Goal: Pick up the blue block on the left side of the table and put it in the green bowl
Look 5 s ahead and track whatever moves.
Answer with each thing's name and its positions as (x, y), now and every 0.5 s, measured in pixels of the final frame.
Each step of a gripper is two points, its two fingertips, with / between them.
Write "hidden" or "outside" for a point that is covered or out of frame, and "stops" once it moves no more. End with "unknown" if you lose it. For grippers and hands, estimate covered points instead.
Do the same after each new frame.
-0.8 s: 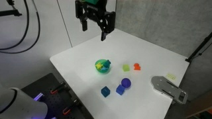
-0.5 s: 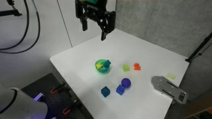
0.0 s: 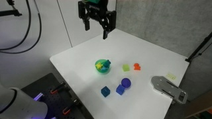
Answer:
dark teal-blue block: (106, 92) (106, 92) (106, 92) (106, 92) (106, 92) (106, 92) (106, 92) (106, 92) (106, 92) (106, 92) (104, 82)
gripper: (104, 39)/(88, 31) (110, 37)/(96, 30) (114, 42)/(102, 37) (112, 57)/(102, 51) (111, 73)/(102, 66) (110, 81)/(102, 73) (109, 83)/(101, 76) (108, 89)/(101, 82) (110, 92)/(103, 85) (108, 95)/(102, 89) (107, 87)/(103, 83)

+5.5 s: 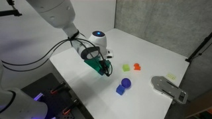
dark teal-blue block: (102, 70) (99, 64) (99, 63) (100, 66) (100, 65) stops
gripper: (104, 73)/(99, 70) (101, 65)/(96, 62) (101, 65)/(96, 62) (102, 68)/(98, 66) (103, 67)/(99, 65) (103, 66)/(98, 63) (103, 66)/(96, 62) (104, 64)/(97, 60) (105, 62)/(98, 57) (110, 58)/(102, 53) (110, 52)/(100, 47)

